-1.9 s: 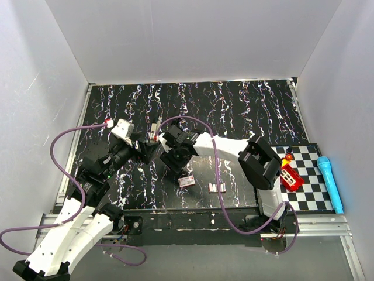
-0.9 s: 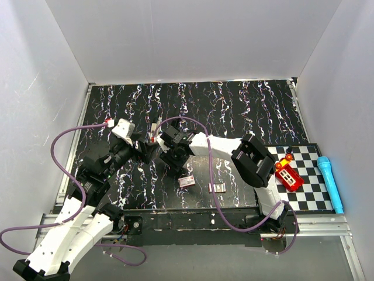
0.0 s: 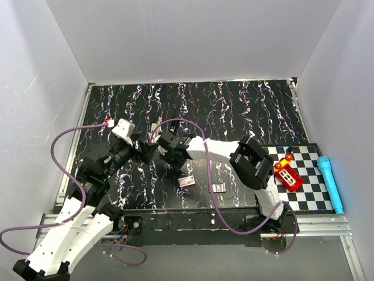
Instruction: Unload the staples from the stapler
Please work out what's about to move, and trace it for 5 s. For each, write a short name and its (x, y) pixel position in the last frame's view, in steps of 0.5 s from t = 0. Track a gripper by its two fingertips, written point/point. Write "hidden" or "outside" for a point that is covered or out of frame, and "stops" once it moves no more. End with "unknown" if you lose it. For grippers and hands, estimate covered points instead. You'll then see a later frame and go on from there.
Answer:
robot's left gripper: (141, 134)/(158, 142) (141, 134)/(158, 142) (141, 133)/(158, 142) (141, 134)/(158, 142) (141, 134)/(158, 142) (142, 134)/(158, 142) (142, 134)/(158, 142) (142, 134)/(158, 142) (142, 134)/(159, 142) (149, 138)/(164, 146) (164, 152)/(172, 156)
robot's right gripper: (175, 169)/(177, 167) (179, 168)/(180, 167) (193, 166)/(195, 165) (214, 182)/(216, 182) (218, 186)/(220, 185) (217, 185)/(219, 185) (218, 186)/(220, 186) (218, 188)/(221, 187) (218, 188)/(222, 187) (221, 183)/(225, 182) (228, 187)/(232, 187)

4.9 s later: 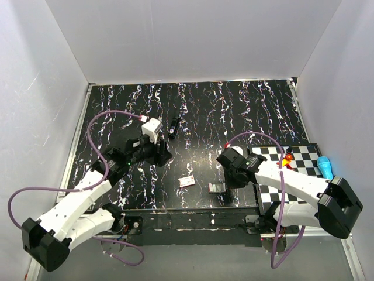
small tray of staples: (217, 188) (217, 188) (217, 188) (217, 188) (217, 188) (217, 188) (216, 187) (212, 184) (207, 180) (204, 178) (204, 176)
robot's left gripper: (162, 149)/(172, 155) (166, 163)/(171, 165) (167, 166)/(172, 168) (168, 167)/(174, 169) (168, 170)/(174, 171) (167, 176)/(173, 178) (168, 183)/(173, 184) (170, 185)/(175, 186) (174, 183)/(179, 184) (176, 182)/(181, 184) (177, 182)/(182, 183)
robot's right gripper: (228, 187)/(233, 186) (224, 187)/(229, 186) (223, 187)/(229, 186) (223, 186)/(229, 186) (224, 187)/(227, 186) (224, 186)/(224, 186) (223, 185)/(223, 185) (219, 180)/(219, 180) (214, 176)/(214, 176) (211, 175)/(211, 175) (211, 173)/(211, 173)

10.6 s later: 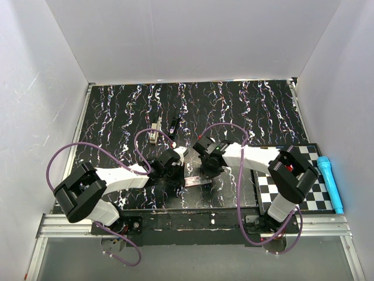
small tray of staples: (203, 180) (202, 182) (202, 182) (202, 182) (202, 182) (202, 182) (201, 182) (199, 184) (197, 185) (197, 185) hidden
robot's left gripper: (184, 183)/(185, 183) (184, 183)/(185, 183) (185, 184)/(186, 184) (185, 184)/(186, 184) (186, 184)/(187, 184) (186, 184)/(187, 184) (187, 186)/(188, 186) (188, 186)/(189, 186) (188, 186)/(189, 186) (185, 186)/(186, 187) (173, 179)/(179, 181)
robot's right gripper: (210, 177)/(210, 177) (209, 180)/(209, 180) (207, 180)/(207, 180) (208, 179)/(209, 179) (210, 177)/(210, 177) (211, 177)/(211, 177) (209, 178)/(209, 178) (207, 181)/(207, 181) (206, 183)/(206, 183) (207, 181)/(207, 181) (212, 172)/(216, 171)

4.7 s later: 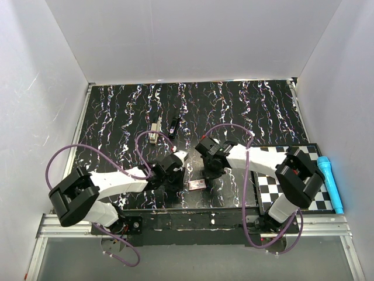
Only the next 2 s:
robot's left gripper: (180, 186)/(182, 187) (169, 172)/(177, 175) (161, 157)/(176, 162) (151, 141)/(174, 149) (146, 129)/(170, 140)
robot's right gripper: (210, 178)/(210, 178) (214, 167)/(222, 165) (221, 158)/(237, 155) (225, 147)/(246, 144) (232, 136)/(254, 133)

